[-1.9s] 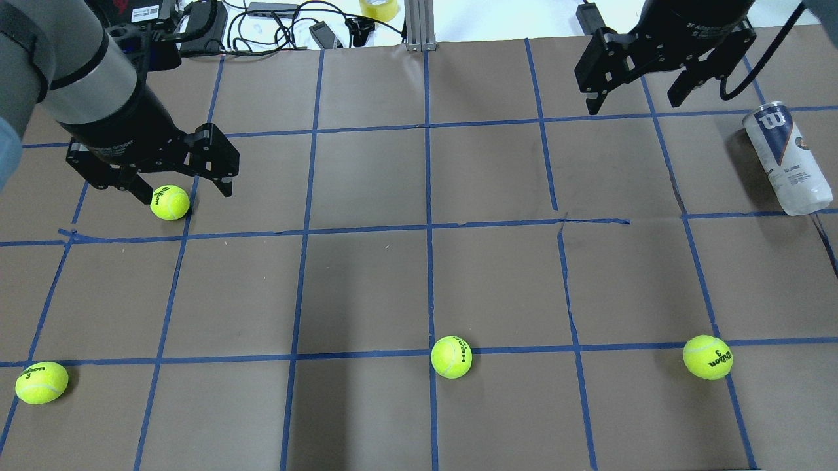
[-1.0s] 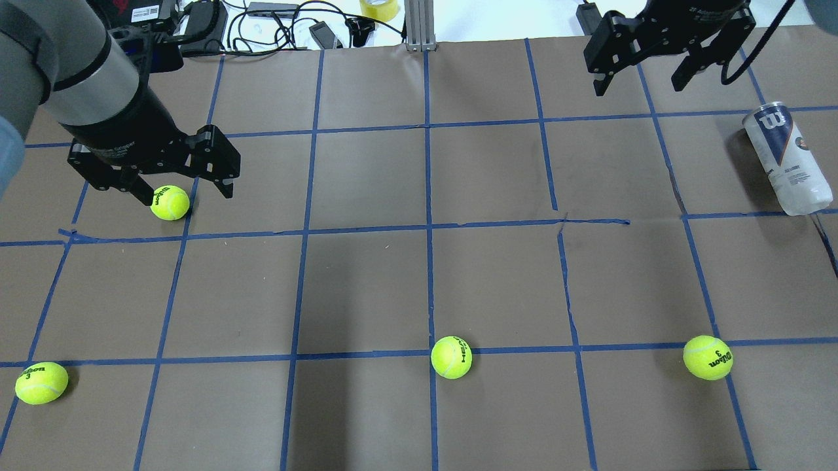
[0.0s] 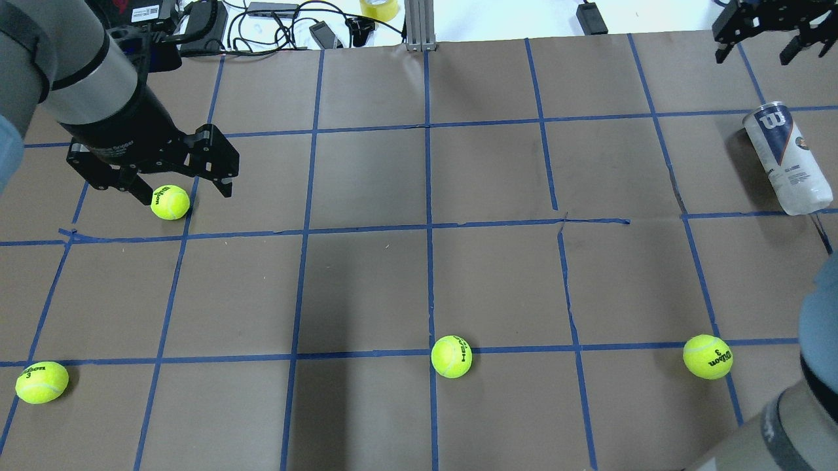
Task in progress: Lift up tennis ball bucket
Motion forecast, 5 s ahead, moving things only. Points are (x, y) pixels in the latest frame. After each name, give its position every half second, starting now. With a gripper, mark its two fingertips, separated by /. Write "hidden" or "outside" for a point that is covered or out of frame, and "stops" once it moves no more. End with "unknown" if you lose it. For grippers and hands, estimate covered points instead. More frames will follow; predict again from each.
white and blue tennis ball can: (788, 158) (788, 158) (788, 158) (788, 158) (788, 158) (788, 158) (788, 158) (792, 149) (764, 132) (645, 127) (525, 121)
robot's left gripper: (153, 198)/(225, 191) (153, 198)/(226, 191) (153, 198)/(226, 191) (153, 198)/(226, 191) (153, 198)/(225, 191) (153, 198)/(225, 191) (152, 199)/(225, 191) (153, 199)/(225, 191) (154, 199)/(226, 192) (149, 202)/(222, 196) (129, 202)/(203, 199)
robot's right gripper: (739, 72)/(794, 74) (758, 92)/(807, 91) (765, 109)/(811, 104) (752, 116)/(792, 108) (747, 121)/(787, 113) (746, 123)/(786, 115) (744, 123)/(782, 117) (748, 121)/(782, 117) (737, 85)/(773, 77) (602, 77)/(632, 58) (462, 104)/(480, 75)

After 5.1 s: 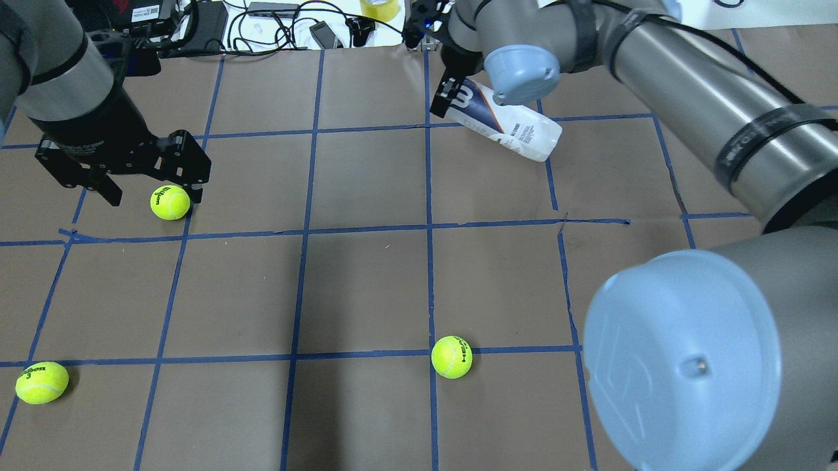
white and blue tennis ball can: (503, 120) (424, 149) (403, 164) (406, 190) stops
robot's left gripper: (122, 200)/(197, 197) (79, 195)/(152, 194) (64, 194)/(137, 194) (61, 195)/(133, 196) (73, 198)/(143, 197) (99, 198)/(164, 193) (138, 195)/(195, 186) (208, 192)/(253, 178) (263, 185)/(300, 170) (308, 192)/(341, 179) (334, 204)/(365, 192)
robot's right gripper: (440, 112)/(456, 82) (354, 166)/(356, 130) (348, 197)/(345, 161) (352, 210)/(350, 175) (356, 215)/(353, 173) (361, 198)/(360, 154) (426, 148)/(438, 103) (487, 128)/(509, 84) (504, 118)/(543, 80) (542, 107)/(596, 77) (554, 82)/(624, 73)

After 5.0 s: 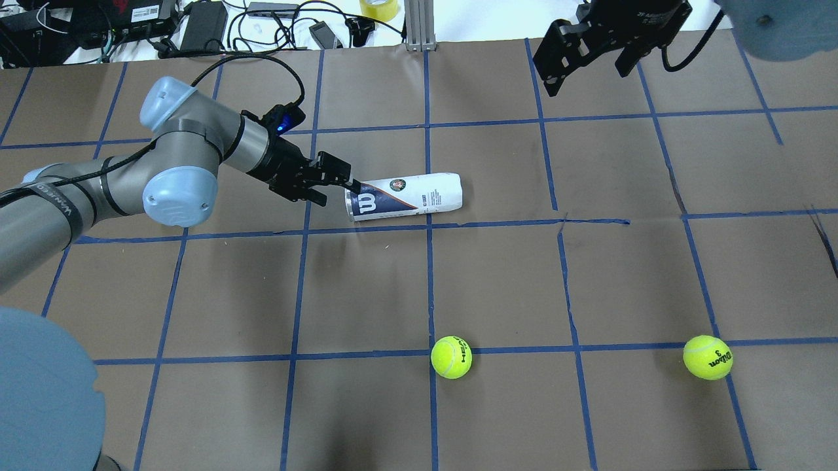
white and blue tennis ball can: (403, 196) (405, 197) (411, 194) (403, 179) (370, 145) (342, 119) (335, 121) (333, 135) (334, 143) (343, 144) (342, 143)
robot's left gripper: (332, 203)/(363, 191) (351, 211)/(382, 196) (372, 212)/(391, 203) (378, 179)/(387, 172) (364, 128)/(366, 126) (335, 95)/(337, 94) (329, 117)/(332, 117) (335, 126)/(337, 127) (341, 132)/(344, 133) (345, 135)/(354, 138) (329, 123)/(372, 134)
robot's right gripper: (553, 83)/(622, 73) (578, 102)/(653, 95) (595, 106)/(671, 100) (601, 105)/(677, 100) stops

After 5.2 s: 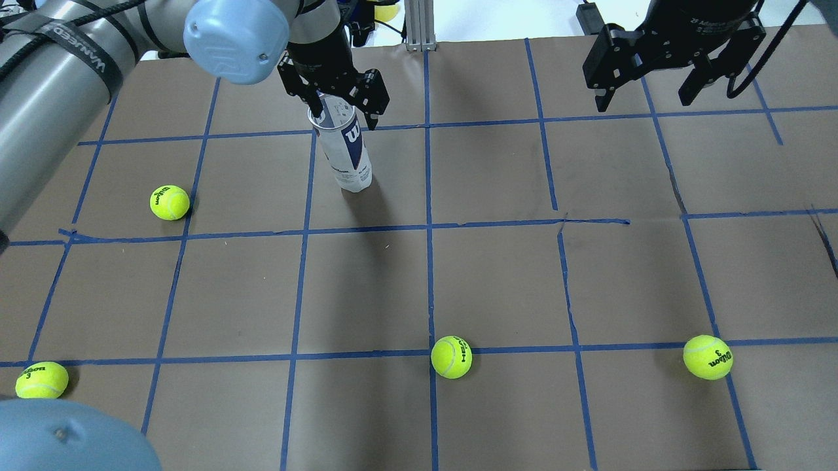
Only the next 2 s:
robot's left gripper: (320, 115)/(370, 126) (281, 97)/(339, 102) (199, 98)/(263, 96) (164, 140)/(231, 136) (150, 168)/(220, 165)

